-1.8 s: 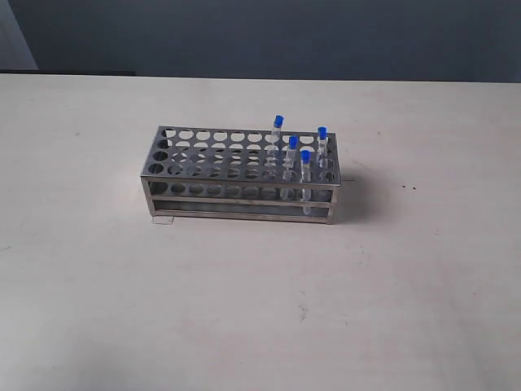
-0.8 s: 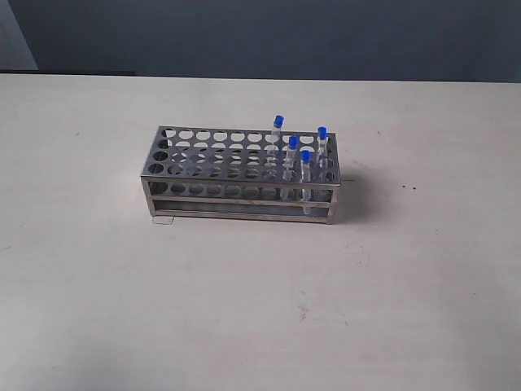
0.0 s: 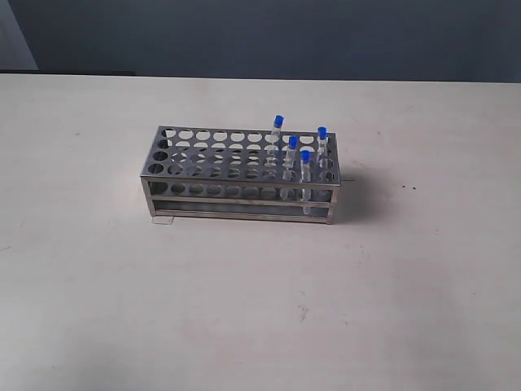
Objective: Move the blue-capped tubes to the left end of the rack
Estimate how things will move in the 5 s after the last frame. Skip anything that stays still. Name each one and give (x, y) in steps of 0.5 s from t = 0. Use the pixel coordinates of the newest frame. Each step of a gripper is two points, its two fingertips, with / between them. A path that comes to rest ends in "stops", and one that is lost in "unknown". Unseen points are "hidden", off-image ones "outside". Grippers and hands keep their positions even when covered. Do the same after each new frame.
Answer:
blue-capped clear tube: (306, 182) (306, 182) (307, 182) (304, 149) (240, 109) (150, 115) (154, 107) (162, 114) stops
robot's right gripper: outside (324, 128)/(332, 124) (290, 158)/(310, 148) (294, 151)/(304, 146) (224, 52)/(234, 46) (131, 95)/(140, 89) (133, 85)/(142, 79) (140, 94)/(149, 88) (136, 89)/(145, 84) (132, 85)/(142, 80) (132, 83)/(141, 78)

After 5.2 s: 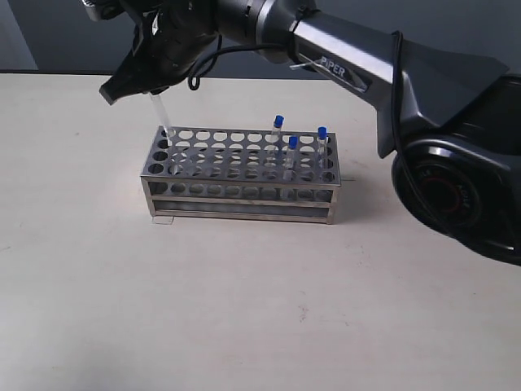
blue-capped clear tube: (160, 112) (163, 119) (166, 126) (168, 139) stops
blue-capped clear tube: (289, 167) (289, 167) (289, 167) (289, 167) (289, 167) (289, 167) (289, 167) (288, 167) (286, 138) (232, 97) (180, 94)
robot's right gripper: (136, 88)/(145, 83) (139, 92)/(148, 86) (141, 98)/(151, 94) (141, 113)/(162, 104) (192, 76)/(215, 63) (256, 124)/(276, 111) (272, 160)/(292, 147) (276, 150)/(287, 143) (273, 136)/(283, 130) (234, 68)/(245, 65) (166, 77)/(176, 74)

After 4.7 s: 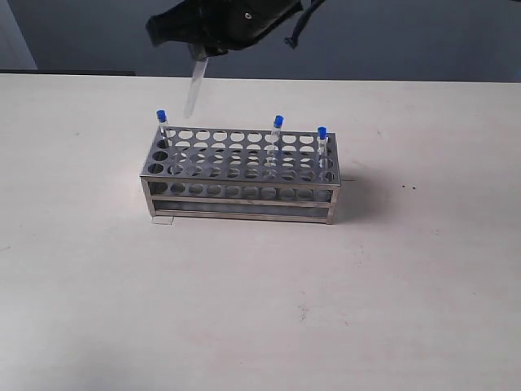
blue-capped clear tube: (196, 83) (169, 102) (171, 128) (170, 138) (168, 147) (167, 157) stops
blue-capped clear tube: (274, 146) (274, 146) (274, 146) (274, 146) (274, 146) (274, 146) (274, 146) (273, 146) (273, 110) (213, 116) (154, 123)
robot's right gripper: (190, 53)/(201, 51) (159, 74)/(170, 71) (163, 103)/(172, 100) (147, 125)/(156, 121) (135, 137)/(159, 129) (247, 98)/(270, 85) (257, 121)/(279, 112) (263, 129)/(272, 125) (260, 86)/(270, 83) (168, 76)/(178, 70) (135, 100)/(146, 94)

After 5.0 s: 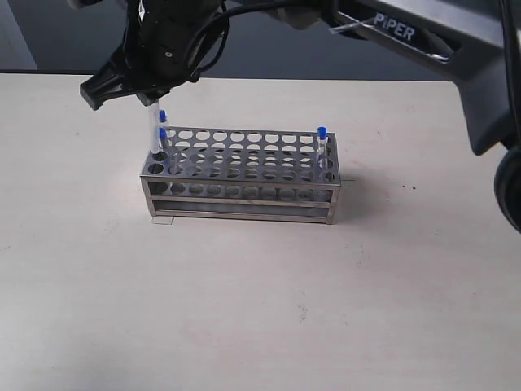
blue-capped clear tube: (154, 123) (158, 138) (161, 153) (163, 157) (165, 161) stops
blue-capped clear tube: (322, 157) (322, 157) (322, 157) (322, 157) (322, 157) (322, 157) (322, 157) (322, 157) (309, 135) (256, 101) (152, 143)
robot's right gripper: (135, 100)/(146, 94) (141, 117)/(151, 110) (142, 131)/(152, 124) (138, 135)/(167, 118) (248, 67)/(279, 52) (288, 128)/(317, 114) (299, 137)/(328, 123) (309, 146)/(318, 141) (305, 118)/(315, 113) (227, 78)/(238, 73) (136, 120)/(147, 114)

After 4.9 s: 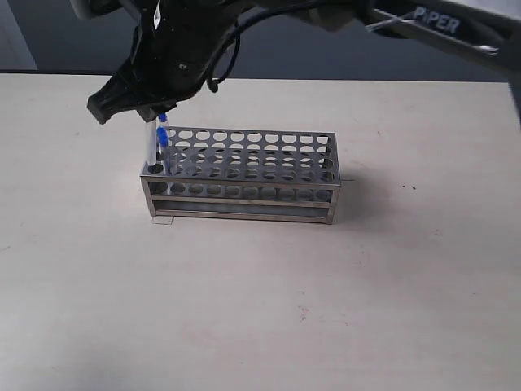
blue-capped clear tube: (151, 138) (159, 165) (160, 171) (160, 176) stops
robot's right gripper: (137, 114)/(148, 108) (144, 141)/(153, 135) (144, 159)/(153, 154) (137, 144)/(165, 128) outside outside outside outside outside stops

